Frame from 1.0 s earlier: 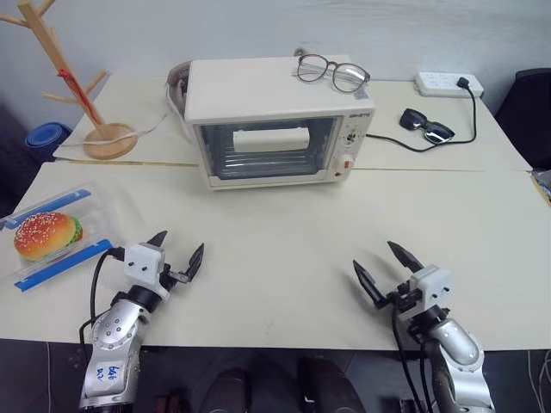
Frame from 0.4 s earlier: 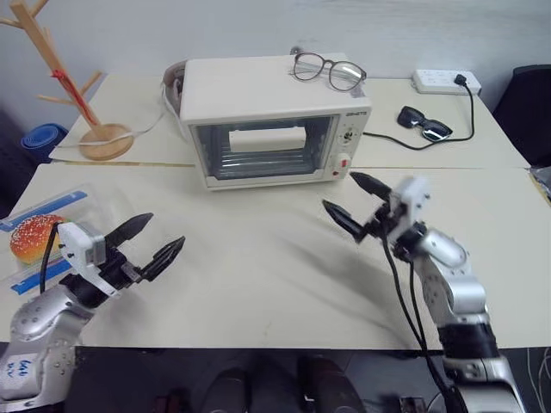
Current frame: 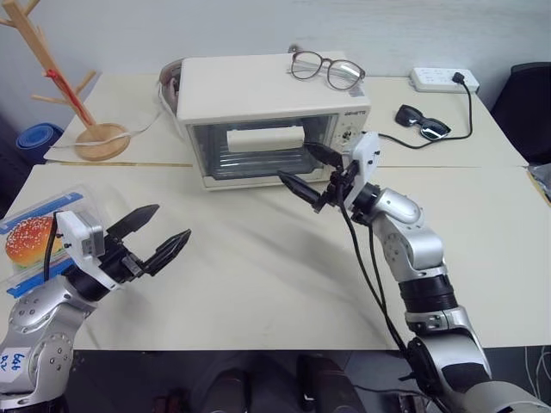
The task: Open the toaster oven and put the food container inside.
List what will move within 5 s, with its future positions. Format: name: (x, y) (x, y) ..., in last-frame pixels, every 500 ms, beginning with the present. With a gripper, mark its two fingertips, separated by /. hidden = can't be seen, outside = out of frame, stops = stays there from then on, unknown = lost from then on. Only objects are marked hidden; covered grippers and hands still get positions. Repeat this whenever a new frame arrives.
glass toaster oven door with white handle: (263, 149) (263, 149) (260, 150) (264, 175) (273, 182) (273, 214) stops
clear food container with blue clips and toy burger: (56, 237) (56, 237) (56, 237) (56, 237) (56, 237) (56, 237) (56, 237) (56, 237) (65, 234) (79, 228) (132, 212)
left gripper: (159, 205)/(191, 230) (157, 209)/(189, 232) (158, 206)/(190, 229) (145, 148)/(158, 155) (212, 164)/(214, 169) (230, 220)/(232, 223) outside outside outside outside (78, 217)/(79, 220)
right gripper: (277, 171)/(304, 143) (275, 178)/(299, 150) (269, 169)/(294, 139) (275, 215)/(298, 178) (292, 229)/(313, 194) (377, 251)/(402, 217) (346, 252)/(362, 209) (313, 259)/(321, 205) (311, 260)/(319, 206) (319, 258)/(329, 208) (331, 259)/(343, 213)

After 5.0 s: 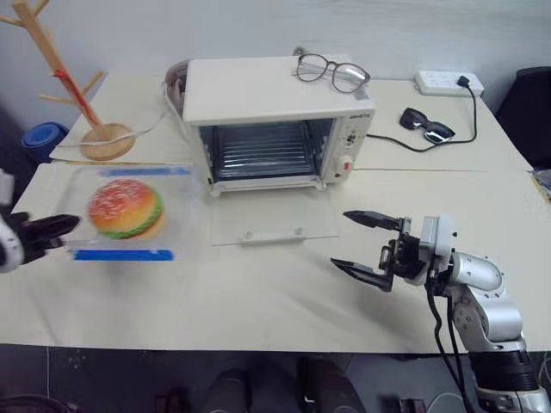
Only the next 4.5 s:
glass toaster oven door with white handle: (273, 214) (273, 214) (273, 214) (273, 214) (273, 214) (273, 214) (273, 214) (273, 214) (266, 211) (263, 162)
clear food container with blue clips and toy burger: (132, 212) (191, 204) (251, 197) (264, 196) (266, 187) (267, 164) (263, 147) stops
left gripper: (78, 217)/(79, 220) (144, 201)/(145, 205) (210, 186)/(211, 190) (198, 214)/(199, 217) (204, 229)/(206, 232) (227, 195)/(229, 198) (226, 172)/(229, 175) (201, 221)/(210, 259) (188, 208)/(206, 246) (164, 202)/(190, 234)
right gripper: (331, 259)/(343, 213) (337, 259)/(352, 215) (343, 260)/(361, 217) (321, 270)/(330, 241) (299, 247)/(302, 238) (285, 200)/(287, 197) (276, 175)/(278, 172) (352, 219)/(354, 217) (333, 228)/(335, 225) (338, 176)/(339, 174)

